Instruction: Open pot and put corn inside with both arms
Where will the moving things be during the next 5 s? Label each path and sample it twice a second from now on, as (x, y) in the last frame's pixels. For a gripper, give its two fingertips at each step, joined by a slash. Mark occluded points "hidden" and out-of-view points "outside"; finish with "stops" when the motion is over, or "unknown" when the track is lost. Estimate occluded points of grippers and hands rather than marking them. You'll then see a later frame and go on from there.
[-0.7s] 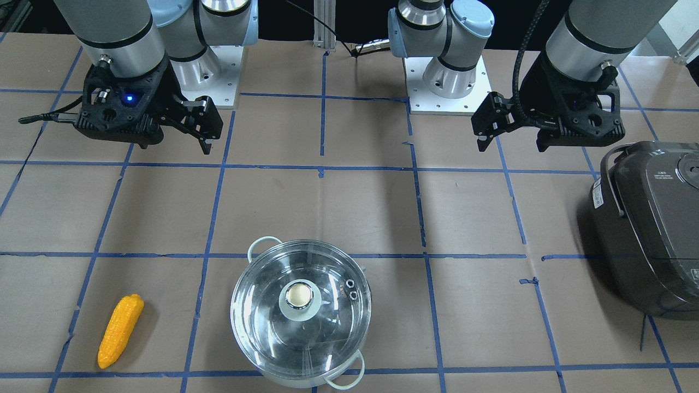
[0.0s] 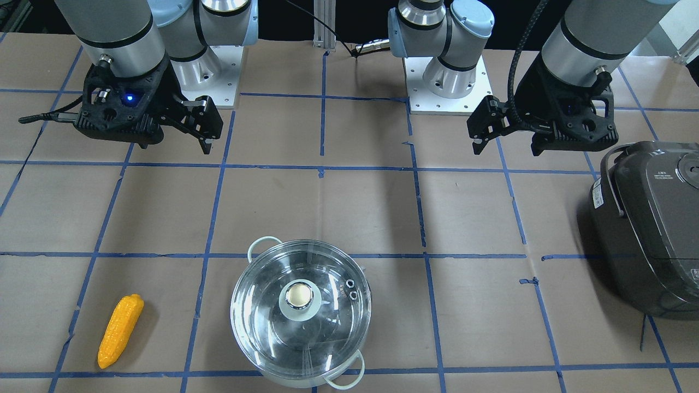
yellow corn cob: (120, 330) (120, 330) (120, 330) (120, 330) (120, 330) (119, 328) (118, 324) (118, 321) (188, 317) (245, 316) (270, 320)
glass pot lid: (300, 307) (300, 307) (300, 307) (300, 307) (300, 307) (302, 303) (306, 297) (311, 292) (408, 293) (480, 296) (484, 305)
robot's left gripper: (531, 151)/(478, 150) (530, 160)/(477, 158) (497, 215)/(443, 211) (404, 268)/(348, 268) (340, 290)/(286, 292) (321, 294)/(270, 297) (310, 297)/(275, 300) (327, 272)/(297, 275) (438, 274)/(408, 276) (505, 280)/(479, 282) (507, 299)/(483, 300)
robot's right gripper: (206, 153)/(150, 147) (156, 175)/(99, 164) (110, 232)/(53, 220) (115, 306)/(68, 296) (132, 332)/(92, 325) (136, 332)/(114, 330) (132, 331)/(114, 330) (132, 323)/(112, 322) (179, 309)/(156, 310) (266, 314)/(243, 315) (294, 325)/(273, 326)

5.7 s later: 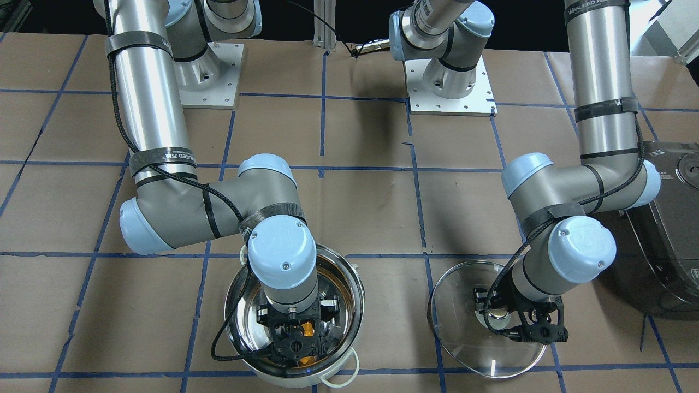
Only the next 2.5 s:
robot's left gripper: (506, 307)/(484, 308) (518, 299)/(481, 302) (547, 220)/(498, 223) (534, 182)/(481, 182) (527, 179)/(474, 177) (526, 181)/(473, 179)
robot's right gripper: (313, 321)/(293, 324) (316, 304)/(266, 311) (230, 240)/(173, 241) (206, 195)/(151, 194) stops

